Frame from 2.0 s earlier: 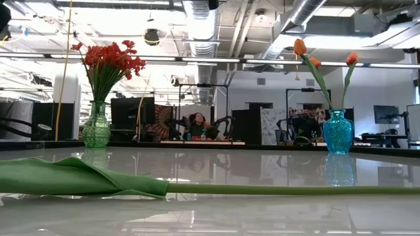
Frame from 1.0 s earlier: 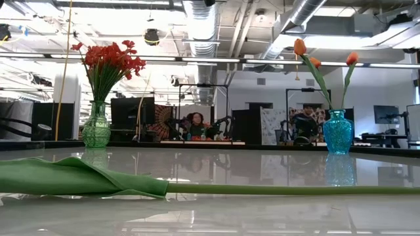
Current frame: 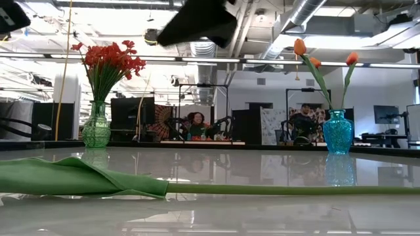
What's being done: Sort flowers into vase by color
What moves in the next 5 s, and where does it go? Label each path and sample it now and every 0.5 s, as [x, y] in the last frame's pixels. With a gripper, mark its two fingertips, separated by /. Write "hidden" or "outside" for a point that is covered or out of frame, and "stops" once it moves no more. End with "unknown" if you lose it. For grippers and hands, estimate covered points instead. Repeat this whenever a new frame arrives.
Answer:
pink tulip with green stem: [157, 186] [157, 186] [163, 144] [173, 75] [200, 12] hidden hidden hidden hidden hidden hidden
robot's right gripper: outside/[167, 34] [197, 141]/[192, 150] [220, 187]/[219, 185] [192, 96]/[192, 96] outside outside outside outside outside outside outside

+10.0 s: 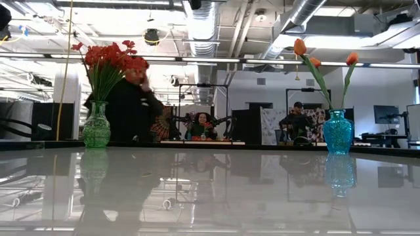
robot's right gripper: outside outside outside outside outside outside outside outside outside [228, 5]/[228, 6] [243, 2]/[243, 3]

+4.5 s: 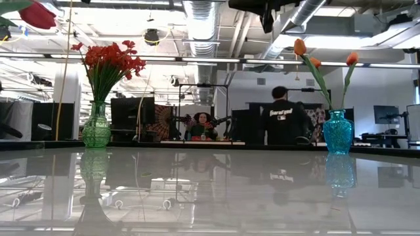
robot's left gripper: outside outside [115, 22]/[115, 18] [119, 54]/[119, 54] [120, 79]/[120, 79] [119, 86]/[119, 86] [119, 87]/[119, 87] stops
robot's right gripper: [228, 5]/[228, 6] [243, 2]/[243, 3] [258, 17]/[258, 18] [276, 45]/[276, 46] [288, 58]/[288, 58] [297, 77]/[297, 78] [304, 81]/[304, 81] [318, 84]/[318, 84] [321, 79]/[320, 80] stops

